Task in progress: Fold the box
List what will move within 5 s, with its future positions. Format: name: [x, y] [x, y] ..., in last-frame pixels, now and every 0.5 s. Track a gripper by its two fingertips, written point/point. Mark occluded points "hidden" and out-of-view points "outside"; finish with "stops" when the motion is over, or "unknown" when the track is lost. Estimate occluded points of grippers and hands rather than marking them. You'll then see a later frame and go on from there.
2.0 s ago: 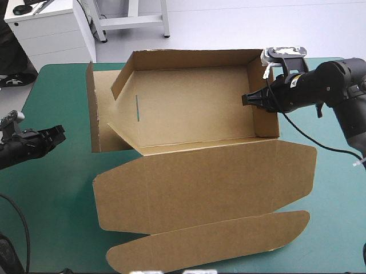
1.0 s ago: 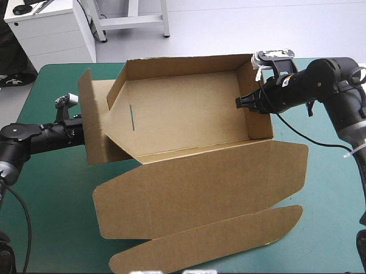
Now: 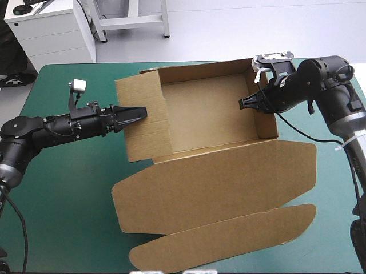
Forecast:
brown cardboard box: [210, 164] [207, 165] [204, 165] [197, 166] [202, 167] [204, 168] [201, 173] [199, 182] [199, 187] [200, 185] [201, 184]
left gripper: [147, 114]/[146, 110] [154, 118]/[153, 114] [162, 122]/[161, 118] [157, 119]/[156, 114] [145, 122]/[142, 119] [137, 124]/[132, 122] [140, 123]/[135, 122] [148, 122]/[143, 122] [151, 123]/[147, 123] [152, 114]/[146, 114] [153, 106]/[145, 105]
right gripper: [253, 105]/[258, 104] [247, 106]/[251, 104] [240, 106]/[245, 105] [233, 108]/[237, 107] [233, 109]/[238, 107] [235, 110]/[239, 109] [237, 113]/[241, 113] [237, 119]/[241, 119] [236, 121]/[241, 121] [234, 113]/[242, 113] [233, 105]/[243, 105]

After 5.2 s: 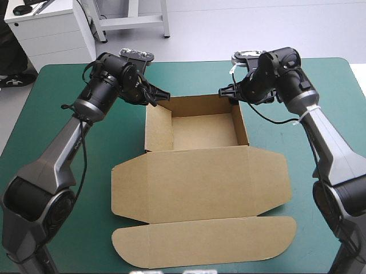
brown cardboard box: [201, 184] [201, 184] [201, 184] [201, 184] [203, 185] [225, 163] [263, 134] [296, 140] [303, 141] stops
left gripper: [153, 103]/[145, 103] [127, 133]/[111, 124] [89, 179]/[81, 171] [69, 206]/[66, 203] [63, 216]/[61, 213] [66, 215]/[63, 212] [65, 214]/[62, 211] [64, 214]/[61, 210] [63, 212]/[60, 208] [62, 210]/[59, 206] [61, 208]/[57, 204]
right gripper: [232, 103]/[244, 102] [240, 103]/[263, 102] [239, 115]/[263, 112] [233, 125]/[257, 122] [234, 130]/[250, 128] [259, 110]/[264, 110] [304, 88]/[308, 88] [347, 102]/[352, 102] [342, 120]/[347, 120] [324, 139]/[329, 138] [307, 158]/[311, 156]

